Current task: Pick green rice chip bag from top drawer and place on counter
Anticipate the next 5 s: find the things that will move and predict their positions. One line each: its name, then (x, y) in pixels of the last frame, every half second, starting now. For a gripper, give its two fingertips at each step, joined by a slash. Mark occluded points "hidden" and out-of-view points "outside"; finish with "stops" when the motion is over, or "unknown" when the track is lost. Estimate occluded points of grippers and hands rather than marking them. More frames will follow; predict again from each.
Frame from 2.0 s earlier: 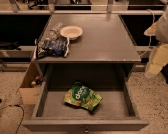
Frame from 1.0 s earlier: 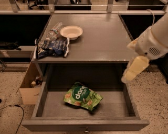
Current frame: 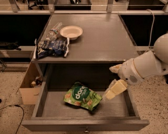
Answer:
robot gripper with yellow fingers: (105, 99)/(110, 69) (105, 100)/(112, 72) (105, 102)/(114, 75) (102, 106)/(113, 80) (96, 110)/(108, 84) (96, 110)/(107, 84) (96, 109)/(108, 83) (90, 109)/(102, 83) (86, 109)/(96, 83) (84, 108)/(93, 86) (84, 104)/(90, 91)

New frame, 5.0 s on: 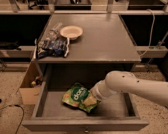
green rice chip bag: (81, 98) (81, 98) (81, 98) (84, 96) (96, 90) (107, 81) (117, 67) (112, 51) (107, 43) (102, 40) (100, 39)
robot gripper with yellow fingers: (84, 104)/(90, 91) (84, 103)/(89, 93) (84, 102)/(89, 94) (87, 100)/(91, 94) (99, 94)/(102, 88) (111, 84)/(115, 79) (121, 71)/(124, 65) (116, 53)/(119, 49) (110, 45)/(113, 41) (104, 41)/(107, 37) (103, 40)/(105, 36)

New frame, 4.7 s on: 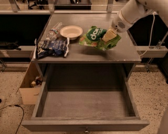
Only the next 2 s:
green rice chip bag: (100, 39) (100, 39) (100, 39) (100, 41) (101, 45)
robot gripper with yellow fingers: (103, 40)/(105, 36) (103, 40)/(105, 36) (103, 40)/(105, 36) (102, 42)/(107, 34) (101, 47)/(111, 28)

